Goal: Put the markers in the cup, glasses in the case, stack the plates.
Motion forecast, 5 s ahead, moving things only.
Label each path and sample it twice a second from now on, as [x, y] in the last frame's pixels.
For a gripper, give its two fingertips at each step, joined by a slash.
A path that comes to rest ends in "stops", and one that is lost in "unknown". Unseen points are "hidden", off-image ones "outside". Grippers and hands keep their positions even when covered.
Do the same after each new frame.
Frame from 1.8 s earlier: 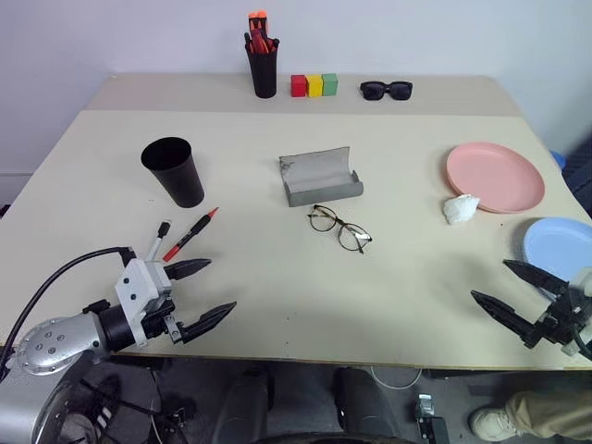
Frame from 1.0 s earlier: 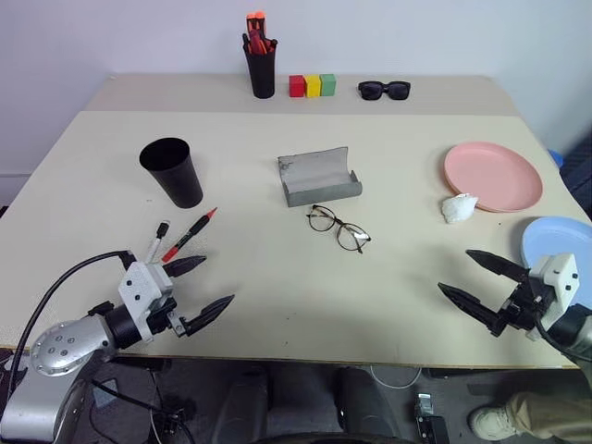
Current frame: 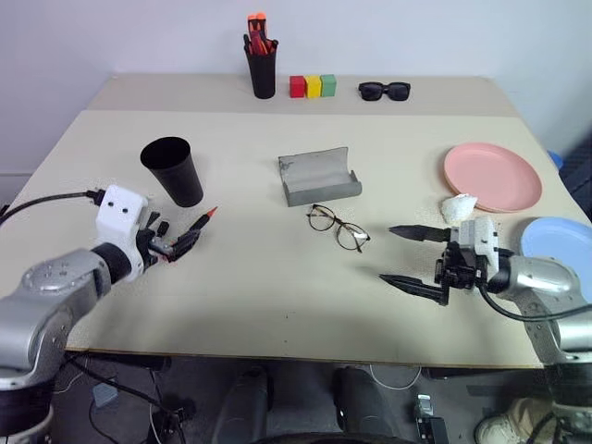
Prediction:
red and black marker: [189, 235] [189, 235] [189, 235] [211, 238] [205, 164] [176, 111] [152, 108] [149, 119] [160, 142] [172, 165] [172, 165]
left gripper: [158, 213]/[201, 231] [174, 214]/[211, 234] [178, 220]/[212, 238] [208, 231]/[224, 241] [206, 164]/[211, 166] [176, 112]/[181, 113] [150, 108]/[156, 108] [139, 121]/[150, 122] [130, 151]/[152, 153] [121, 180]/[154, 184] [134, 216]/[166, 221]
right gripper: [379, 276]/[388, 228] [372, 260]/[380, 214] [363, 252]/[373, 205] [359, 247]/[371, 200] [354, 230]/[371, 186] [346, 218]/[367, 176] [339, 216]/[360, 173] [338, 220]/[358, 176] [345, 235]/[361, 192] [352, 251]/[364, 207] [340, 271]/[342, 221]

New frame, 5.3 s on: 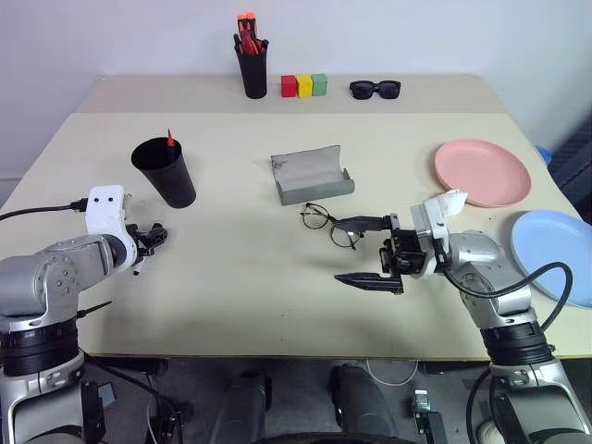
white marker with black cap: [146, 249] [141, 248] [211, 225] [177, 142] [135, 103] hidden hidden hidden hidden hidden hidden
gray glasses case: [312, 177] [312, 177] [316, 177] [317, 177] [317, 177] [317, 177] [317, 177] [317, 177] [316, 182] [315, 192] [313, 202]
round-framed eyeglasses: [332, 226] [332, 226] [337, 226] [338, 227] [338, 227] [338, 227] [338, 227] [338, 227] [338, 229] [339, 233] [339, 237]
left gripper: [133, 227]/[166, 232] [136, 237]/[143, 239] [217, 211]/[223, 215] [176, 129]/[183, 131] [128, 101]/[148, 100] [157, 111]/[197, 113] [231, 123]/[266, 138] [287, 162]/[302, 187] [298, 188]/[306, 210] [294, 204]/[300, 218] [290, 220]/[294, 227]
right gripper: [334, 277]/[332, 224] [335, 276]/[337, 225] [337, 263]/[344, 215] [332, 232]/[345, 187] [331, 222]/[345, 180] [335, 226]/[351, 187] [352, 237]/[375, 203] [380, 246]/[412, 217] [387, 248]/[422, 220] stops

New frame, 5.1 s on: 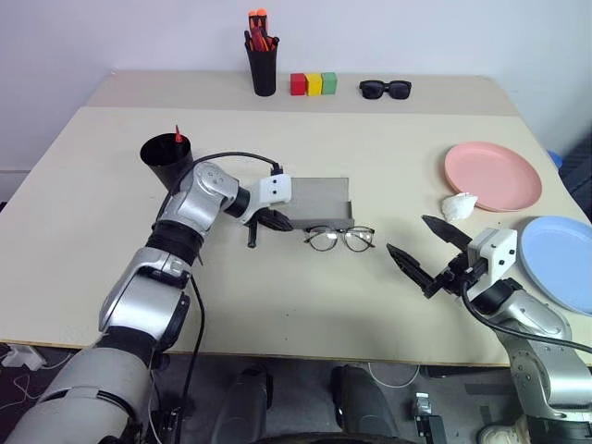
gray glasses case: [313, 203] [315, 204] [312, 205] [312, 207] [305, 206] [300, 203] [297, 199] stops
round-framed eyeglasses: [339, 238] [342, 244] [341, 247] [342, 250] [343, 255] [343, 255] [342, 255] [339, 255] [339, 256] [339, 259] [338, 261]
left gripper: [290, 223]/[293, 228] [294, 226]/[297, 231] [293, 226]/[296, 231] [290, 229]/[294, 235] [283, 227]/[287, 233] [279, 220]/[283, 236] [269, 218]/[274, 259] [250, 236]/[258, 279] [245, 246]/[258, 287] stops
right gripper: [387, 244]/[422, 216] [388, 247]/[422, 218] [389, 248]/[423, 220] [388, 249]/[423, 220] [391, 258]/[424, 227] [399, 271]/[428, 238] [397, 278]/[416, 238] [372, 277]/[377, 233] [350, 271]/[348, 235] [342, 263]/[340, 244] [335, 257]/[333, 251]

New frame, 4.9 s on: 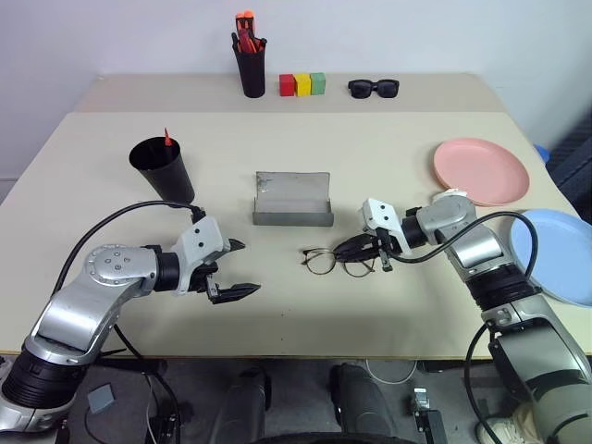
gray glasses case: [293, 199] [293, 199] [293, 199] [293, 199] [293, 199] [295, 199] [298, 199] [301, 200] [306, 205] [306, 206] [306, 212]
round-framed eyeglasses: [339, 262] [335, 241] [317, 171] [284, 176] [289, 191] [293, 200] [296, 199] [299, 200] [303, 206] [303, 207] [302, 212]
left gripper: [246, 245]/[261, 286] [246, 247]/[262, 287] [248, 247]/[265, 287] [242, 247]/[262, 285] [240, 240]/[262, 278] [248, 216]/[267, 247] [260, 174]/[270, 189] [271, 161]/[274, 166] [275, 166]/[279, 171] [277, 162]/[281, 167] [287, 181]/[292, 187]
right gripper: [335, 257]/[333, 251] [332, 240]/[331, 234] [316, 174]/[316, 168] [280, 178]/[280, 172] [285, 198]/[288, 180] [309, 225]/[320, 189] [356, 258]/[376, 224] [390, 276]/[416, 243] [390, 268]/[418, 236] [387, 259]/[416, 226] [388, 262]/[418, 229]

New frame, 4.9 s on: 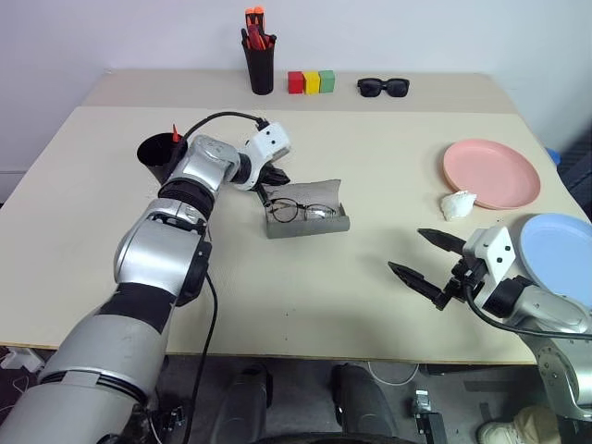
gray glasses case: [305, 209] [308, 222] [308, 222] [308, 222] [308, 222] [308, 222] [307, 222] stops
blue plate: [574, 263] [574, 263] [574, 263] [574, 263] [569, 227] [563, 191] [502, 167] [486, 168] stops
crumpled white tissue: [458, 205] [458, 205] [458, 205] [458, 205] [458, 205] [458, 205] [456, 205] [450, 203] [450, 203] [444, 203] [467, 154]
left gripper: [286, 175]/[290, 180] [293, 206]/[297, 212] [323, 189]/[325, 193] [377, 193]/[382, 242] [373, 188]/[379, 236] [368, 182]/[377, 229] [359, 180]/[372, 225] [350, 181]/[364, 225] [349, 188]/[363, 230] [343, 190]/[358, 232] [343, 189]/[359, 230]
right gripper: [388, 263]/[417, 229] [389, 261]/[419, 229] [438, 235]/[482, 214] [502, 268]/[551, 262] [506, 231]/[536, 226] [510, 193]/[520, 190] [463, 172]/[475, 166] [453, 165]/[500, 145] [437, 209]/[479, 195] [429, 207]/[454, 196] [455, 161]/[475, 158]

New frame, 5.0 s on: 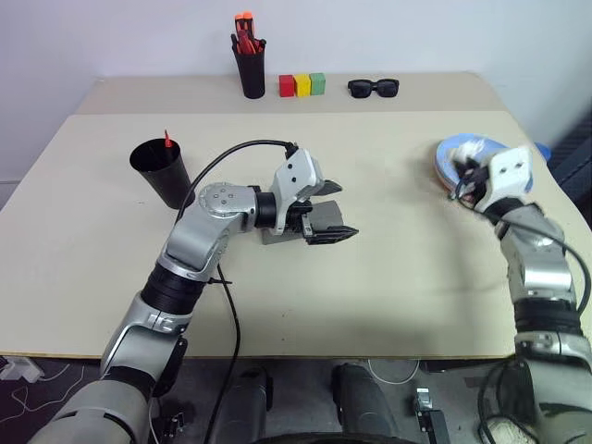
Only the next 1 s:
crumpled white tissue: [467, 154] hidden [485, 183]
left gripper: [343, 189]/[359, 230] [335, 189]/[354, 228] [251, 169]/[287, 196]
right gripper: [455, 161]/[475, 158] [462, 153]/[500, 142] [438, 178]/[478, 154]

